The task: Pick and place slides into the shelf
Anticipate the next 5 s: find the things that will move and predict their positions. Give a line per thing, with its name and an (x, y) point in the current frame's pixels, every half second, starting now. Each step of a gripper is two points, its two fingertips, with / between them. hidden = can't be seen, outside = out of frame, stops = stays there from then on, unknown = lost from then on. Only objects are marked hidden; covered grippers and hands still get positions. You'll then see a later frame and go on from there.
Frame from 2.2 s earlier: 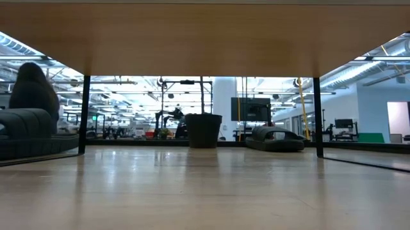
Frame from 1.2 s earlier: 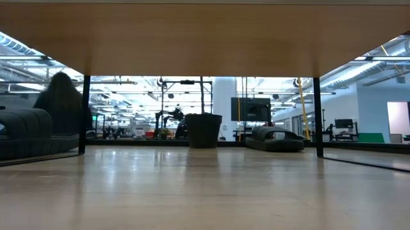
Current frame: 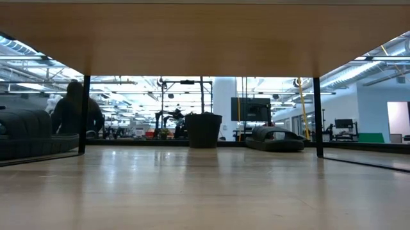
right gripper: outside outside (268, 80)/(266, 64) outside (265, 98)/(264, 74) (268, 104)/(263, 78) (269, 111)/(261, 87) (270, 125)/(261, 99) (272, 134)/(270, 110) (275, 133)/(274, 123) (275, 125)/(273, 116)

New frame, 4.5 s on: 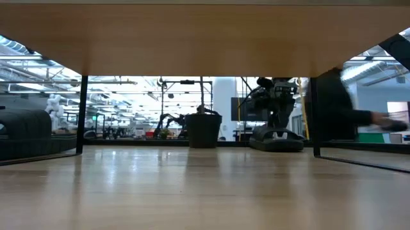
black slide sandal: (276, 139) (277, 134) (272, 99) hidden hidden hidden hidden hidden hidden hidden (372, 35)
right gripper: (275, 133)/(274, 123) (275, 125)/(273, 116) (271, 87)/(270, 79) outside outside outside outside outside outside outside outside

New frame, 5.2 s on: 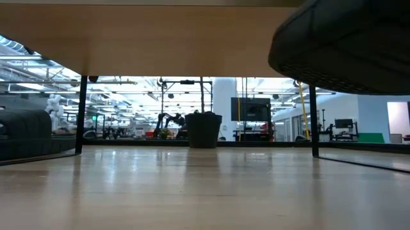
black slide sandal: (372, 35) hidden hidden (407, 53) (402, 38) (388, 26) (354, 17) (333, 22) hidden (352, 3) (345, 47)

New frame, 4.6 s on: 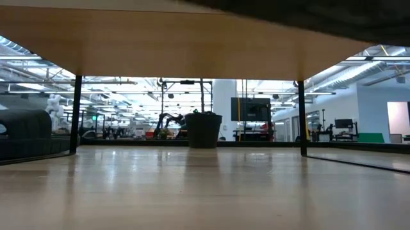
black slide sandal: (352, 3) (343, 57) (333, 112) (299, 102) (285, 76) (288, 112) (288, 144) (275, 157) (282, 163) (266, 160) (266, 160)
right gripper: outside outside (320, 54)/(316, 28) outside outside (300, 67)/(297, 8) (302, 90)/(293, 33) (317, 69)/(309, 40) (378, 80)/(372, 45) outside outside

